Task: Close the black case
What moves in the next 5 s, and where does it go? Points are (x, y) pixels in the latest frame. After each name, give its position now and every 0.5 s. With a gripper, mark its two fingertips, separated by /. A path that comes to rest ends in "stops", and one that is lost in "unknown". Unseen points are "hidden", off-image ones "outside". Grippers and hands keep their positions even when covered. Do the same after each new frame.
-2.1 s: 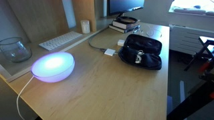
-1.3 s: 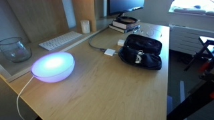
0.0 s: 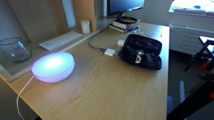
gripper: outside outside outside outside outside outside outside outside outside outside (165, 6)/(163, 9)

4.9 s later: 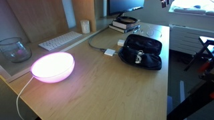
gripper: (167, 5)/(164, 7) (156, 10)/(156, 13) (155, 15)/(156, 19) (156, 18)/(158, 23) (156, 16)/(161, 21) (157, 20)/(162, 25) (154, 25)/(158, 30) (153, 25)/(157, 31) (153, 26)/(157, 31) (144, 26)/(148, 31) (139, 29)/(142, 34)

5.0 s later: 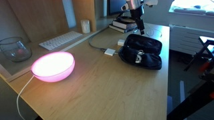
black zippered case: (141, 52) (141, 52) (141, 52) (141, 51) (142, 51) (141, 48) (141, 46) (143, 48) (146, 51) (147, 54) (150, 61)
flat white adapter with cable: (110, 52) (110, 52) (110, 52) (110, 52) (110, 52) (109, 53) (109, 53) (110, 53) (111, 53) (112, 54) (114, 56)
coiled white cable: (139, 57) (139, 57) (139, 57) (140, 56) (142, 57) (142, 57) (142, 56) (143, 57) (145, 58) (147, 59) (152, 63)
gripper: (139, 29)/(142, 34) (139, 31)/(142, 36) (140, 37)/(143, 42) (141, 40)/(143, 44) (140, 40)/(140, 41) (137, 33)/(137, 34) (139, 28)/(140, 29) (147, 37)/(148, 38) (148, 40)/(149, 41) (150, 43)/(151, 45) (152, 55)/(154, 57)

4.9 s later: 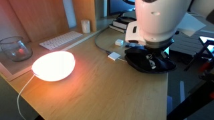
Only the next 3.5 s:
black zippered case: (149, 60) (150, 64) (151, 66) stops
coiled white cable: (151, 62) (153, 67) (153, 69) stops
gripper: (152, 52)/(154, 54) (153, 60)/(154, 62) (150, 60)/(155, 66) (141, 64)/(155, 78) (133, 59)/(150, 74) (138, 44)/(149, 54) (143, 40)/(150, 48) (144, 39)/(150, 47)

